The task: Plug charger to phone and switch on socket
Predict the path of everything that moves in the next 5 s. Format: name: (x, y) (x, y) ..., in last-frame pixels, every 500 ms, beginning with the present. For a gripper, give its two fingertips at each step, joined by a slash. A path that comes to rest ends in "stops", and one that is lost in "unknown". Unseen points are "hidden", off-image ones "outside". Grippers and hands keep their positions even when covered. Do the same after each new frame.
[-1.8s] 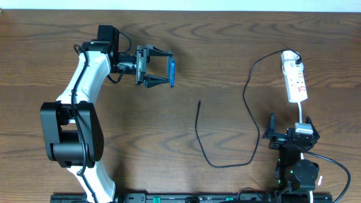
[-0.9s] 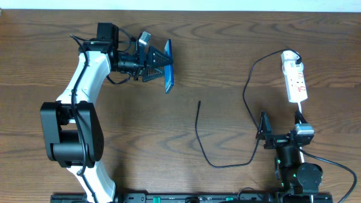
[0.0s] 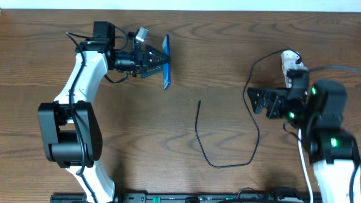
blue smartphone: (166, 62) (159, 59) stops
robot's left gripper: (165, 67)/(170, 60) (158, 64)/(161, 57) (157, 63)/(161, 56) stops
robot's right gripper: (250, 90)/(276, 90) (241, 87)/(264, 93) (243, 84)/(263, 96) (224, 90)/(246, 102) (212, 97)/(236, 106) (201, 99)/(226, 104) (196, 100)/(220, 103) (194, 100)/(216, 103) (191, 102)/(212, 106) stops

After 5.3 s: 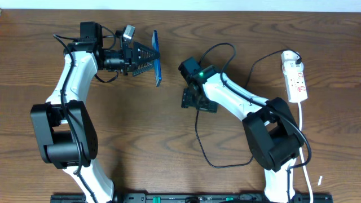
black charging cable: (239, 114) (239, 114) (239, 114) (239, 114) (239, 114) (239, 114) (239, 114) (238, 114) (236, 112) (232, 109) (229, 108)
robot's right gripper: (188, 106)/(208, 109) (190, 107)/(209, 110) (192, 107)/(206, 109) (195, 107)/(203, 109) (195, 108)/(202, 109) (197, 109)/(201, 110) (199, 109)/(199, 109) (199, 109)/(199, 109) (192, 101)/(192, 101) (176, 94)/(176, 94) (174, 96)/(174, 96)

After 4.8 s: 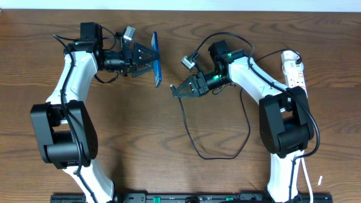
blue smartphone: (156, 59) (153, 63) (152, 64) (152, 64) (152, 64) (152, 64) (152, 64) (152, 64) (151, 58) (147, 58) (146, 60)
black charging cable: (229, 108) (229, 109) (230, 110) (236, 110) (240, 110) stops
robot's left gripper: (154, 64)/(159, 56) (149, 68)/(157, 59) (147, 69)/(156, 60) (147, 69)/(156, 60) (147, 69)/(156, 60) (147, 70)/(156, 60) (147, 70)/(156, 60) (147, 70)/(156, 60) (147, 65)/(155, 55) (144, 63)/(149, 46) (144, 65)/(146, 46)
robot's right gripper: (174, 95)/(174, 95) (176, 98)/(176, 98) (176, 98)/(176, 98) (195, 100)/(195, 100) (210, 96)/(220, 97) (203, 97)/(228, 100) (207, 97)/(224, 99) (199, 96)/(223, 100) (196, 79)/(220, 82) (178, 69)/(199, 70) (162, 66)/(181, 62)

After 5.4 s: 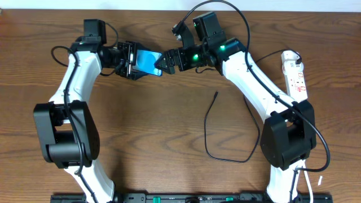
blue smartphone: (147, 62) (152, 63) (157, 63) (162, 62) (166, 61) (167, 61) (166, 64) (180, 52) (176, 27) (171, 21) (165, 17)
robot's left gripper: (147, 71)/(149, 51) (158, 72)/(161, 53) (159, 72)/(162, 52) (163, 70)/(166, 50) (167, 70)/(170, 50) (167, 69)/(169, 49) (166, 66)/(168, 48) (162, 66)/(165, 43) (163, 40)/(166, 19) (164, 32)/(165, 11) (160, 25)/(160, 3)
robot's right gripper: (156, 66)/(174, 61) (155, 66)/(174, 63) (159, 66)/(174, 63) (161, 65)/(174, 63) (165, 65)/(172, 63) (170, 64)/(170, 64) (169, 66)/(169, 66) (183, 54)/(183, 54) (178, 29)/(178, 29) (176, 23)/(176, 23) (167, 18)/(167, 18)

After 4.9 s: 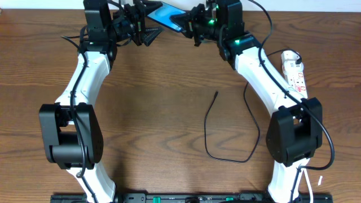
blue smartphone: (167, 16) (160, 20) (159, 20) (158, 20) (158, 20) (154, 19) (147, 18) (140, 17) (130, 31) (133, 40) (141, 42)
robot's left gripper: (161, 25)/(161, 4) (158, 23)/(157, 1) (154, 20)/outside (153, 16)/(152, 2) (153, 11)/(152, 7) (152, 9)/(152, 8) (150, 10)/(150, 9) (133, 7)/(133, 6) (132, 18)/(132, 18) (135, 23)/(135, 23) (145, 25)/(145, 25)
robot's right gripper: (170, 19)/(170, 19) (161, 21)/(161, 21) (160, 21)/(160, 21) (159, 22)/(159, 22) (159, 22)/(159, 22) (159, 21)/(159, 21) (153, 8)/(159, 35) (154, 9)/(161, 35) (169, 21)/(180, 42) (191, 60)/(212, 74) (209, 86)/(235, 96)

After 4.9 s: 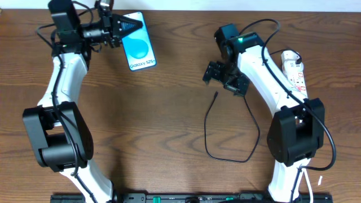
black charging cable: (241, 111) (241, 111) (241, 111) (241, 111) (241, 111) (241, 111) (241, 111) (239, 109) (232, 104) (228, 101) (227, 101)
robot's right gripper: (209, 83)/(234, 94) (205, 96)/(228, 106) (205, 96)/(225, 106) (211, 99)/(223, 105) (217, 101)/(217, 101) (214, 100)/(219, 102) (215, 98)/(215, 98) (212, 98)/(212, 98) (188, 78)/(188, 78) (182, 73)/(182, 73) (177, 78)/(177, 78)

